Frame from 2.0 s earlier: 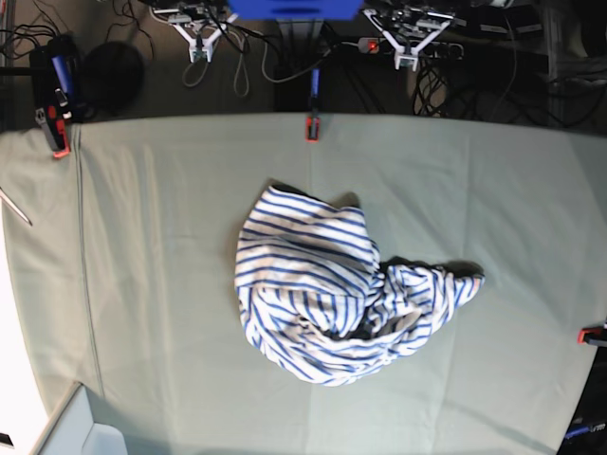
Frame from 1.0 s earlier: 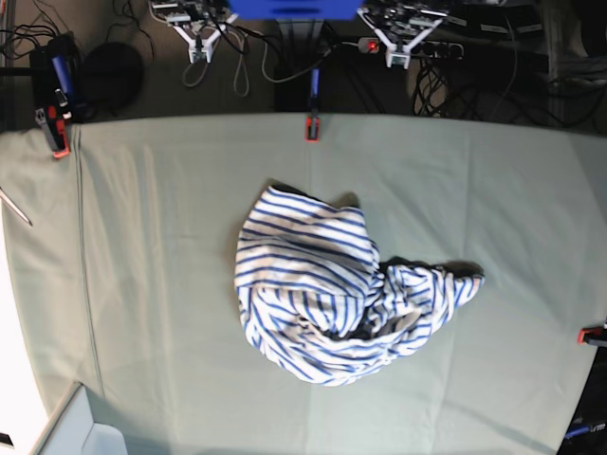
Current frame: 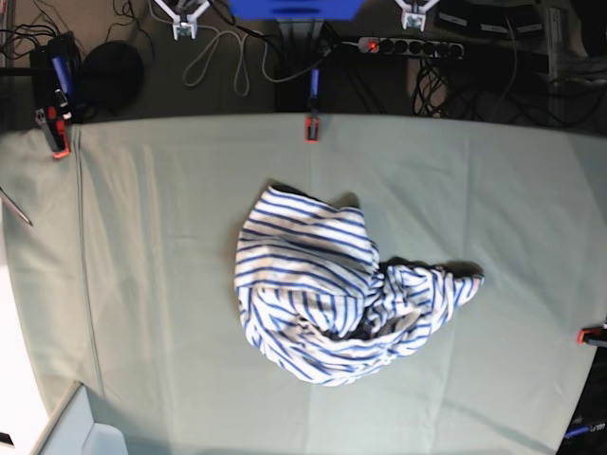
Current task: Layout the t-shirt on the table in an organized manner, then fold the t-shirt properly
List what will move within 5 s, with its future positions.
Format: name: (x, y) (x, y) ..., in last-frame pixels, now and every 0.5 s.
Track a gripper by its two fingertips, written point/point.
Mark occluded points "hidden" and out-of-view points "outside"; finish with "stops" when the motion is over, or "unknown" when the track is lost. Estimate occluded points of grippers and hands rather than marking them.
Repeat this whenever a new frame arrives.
blue and white striped t-shirt: (334, 292) (334, 292) (334, 292) (334, 292) (334, 292) (334, 292) (322, 296) (283, 284) (283, 283) (281, 282) (347, 260)
robot's left gripper: outside (448, 58)/(448, 58) (490, 141)/(459, 142) (507, 195)/(452, 200) (565, 176)/(516, 191) (579, 191)/(531, 209) (576, 207)/(529, 228) (518, 234)/(466, 250) (436, 239)/(385, 251) (383, 246)/(369, 248) (541, 246)/(539, 247)
robot's right gripper: outside (172, 45)/(170, 46) (157, 124)/(155, 125) (234, 169)/(204, 177) (298, 199)/(273, 208) (282, 191)/(257, 200) (179, 214)/(176, 214) (75, 233)/(72, 232) (79, 222)/(76, 221) (82, 207)/(79, 206) (141, 202)/(138, 201)

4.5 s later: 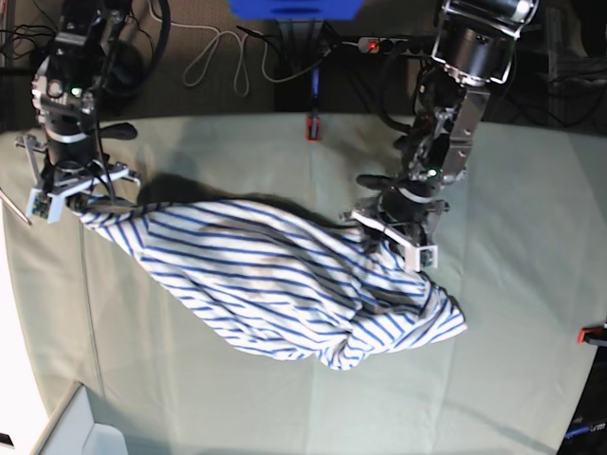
blue and white striped t-shirt: (281, 282) (347, 260) (414, 239) (428, 231) (427, 228) (427, 227) (427, 227) (450, 224) (460, 225) (426, 248) (337, 313)
robot's left gripper: (383, 246)/(369, 248) (541, 246)/(539, 247) outside outside outside (552, 137)/(539, 162) (531, 166)/(517, 189) (589, 185)/(588, 188) (603, 195)/(601, 198) (586, 252)/(584, 254) (498, 330)/(495, 332)
robot's right gripper: (82, 207)/(79, 206) (141, 202)/(138, 201) (363, 123)/(360, 125) (366, 134)/(346, 149) (297, 222)/(261, 245) (264, 272)/(233, 290) (266, 277)/(235, 295) (277, 306)/(245, 324) (319, 290)/(289, 309) (246, 315)/(244, 316) (127, 328)/(125, 328)

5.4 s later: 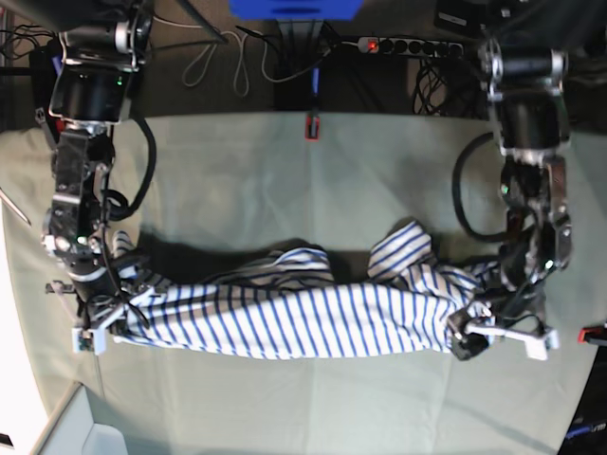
blue and white striped t-shirt: (321, 306) (329, 305) (334, 303) (309, 286) (307, 356) (327, 431) (313, 394) (307, 305) (318, 285) (324, 274) (324, 276)
robot's left gripper: (497, 324)/(461, 349) (448, 235)/(412, 258) (410, 235)/(406, 237) (588, 249)/(587, 250) (564, 440)/(563, 441) outside outside (549, 182)/(548, 183) (561, 164)/(560, 164) (573, 151)/(572, 152) (576, 175)/(575, 176)
robot's right gripper: (124, 329)/(122, 329) (126, 325)/(124, 325) (121, 299)/(119, 299) (105, 276)/(103, 277) (109, 403)/(107, 403) outside (100, 411)/(97, 411) (131, 254)/(129, 254) (91, 230)/(58, 232) (126, 217)/(93, 220) (173, 199)/(144, 201)

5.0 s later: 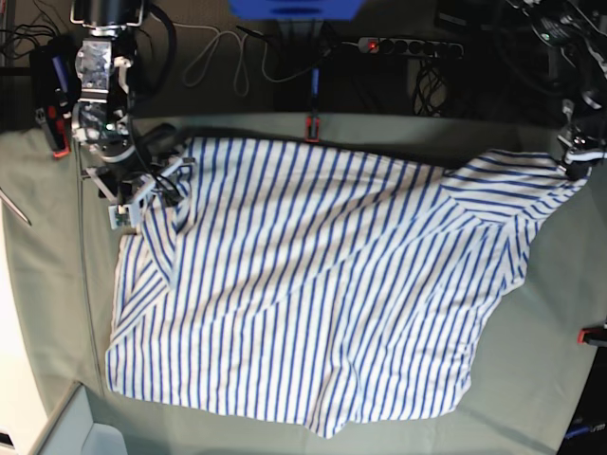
blue and white striped t-shirt: (324, 276) (331, 279) (339, 282) (347, 288) (347, 283) (347, 283) (347, 283) (347, 283) (352, 279) (372, 268) (376, 306)
robot's left gripper: (576, 173)/(575, 174) (590, 180)/(589, 181) outside outside/(605, 371) outside (518, 172)/(502, 197) (434, 178)/(418, 200) (416, 192)/(415, 193) (433, 177)/(432, 177) (499, 187)/(498, 187) (507, 210)/(507, 211)
robot's right gripper: (174, 199)/(145, 201) (145, 208)/(142, 209) (248, 179)/(245, 180) (306, 185)/(303, 187) (285, 176)/(254, 201) (174, 274)/(141, 293) (163, 296)/(134, 310) (164, 316)/(135, 327) (157, 335)/(132, 335) (177, 294)/(152, 295) (213, 249)/(198, 254)

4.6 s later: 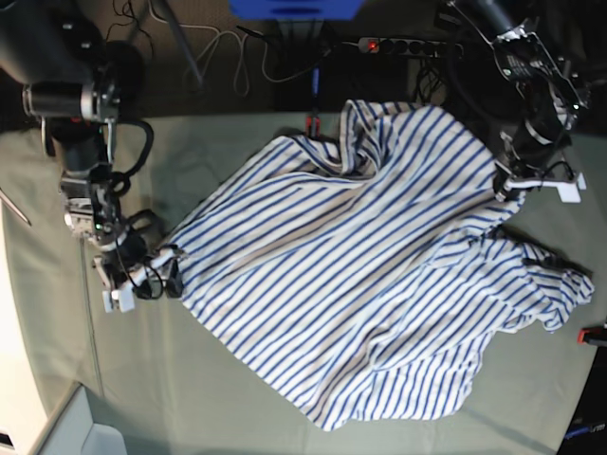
blue and white striped t-shirt: (375, 266) (377, 313) (379, 359) (313, 422) (171, 412) (303, 389) (326, 358) (349, 327) (358, 315) stops
robot's left gripper: (503, 192)/(503, 193) (509, 215)/(508, 216) (517, 349)/(516, 350) outside outside outside outside (527, 309)/(502, 331) (463, 158)/(442, 182) (473, 155)/(458, 182) (459, 166)/(459, 166)
robot's right gripper: (180, 289)/(154, 290) (211, 250)/(205, 252) (207, 335)/(203, 336) outside outside (321, 301)/(317, 303) (472, 152)/(462, 177) (323, 240)/(297, 265) (244, 267)/(216, 288) (233, 250)/(206, 271) (231, 247)/(204, 268)

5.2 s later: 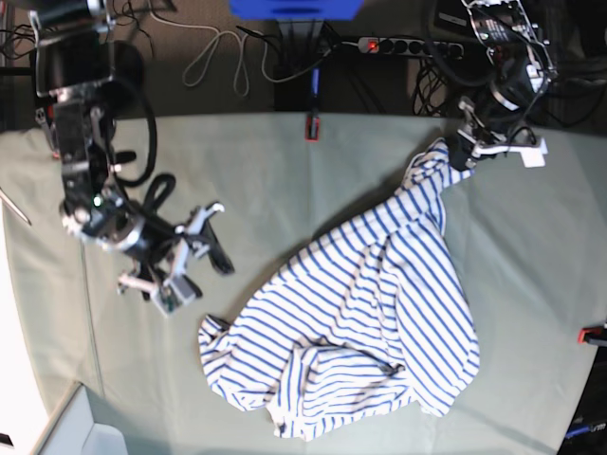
blue and white striped t-shirt: (358, 315) (374, 319) (389, 320) (402, 313) (403, 320) (337, 340) (289, 391) (290, 391) (304, 368) (319, 345) (324, 338)
robot's left gripper: (460, 165)/(460, 166) (553, 205)/(553, 206) (583, 195)/(583, 196) outside outside (579, 354)/(578, 354) outside outside outside (601, 315)/(600, 315) outside
robot's right gripper: (229, 266)/(202, 287) (214, 321)/(189, 329) (237, 308)/(213, 313) (308, 286)/(283, 291) (232, 336)/(230, 336) (112, 369)/(108, 370) outside outside outside (134, 282)/(131, 283) (145, 238)/(142, 240)

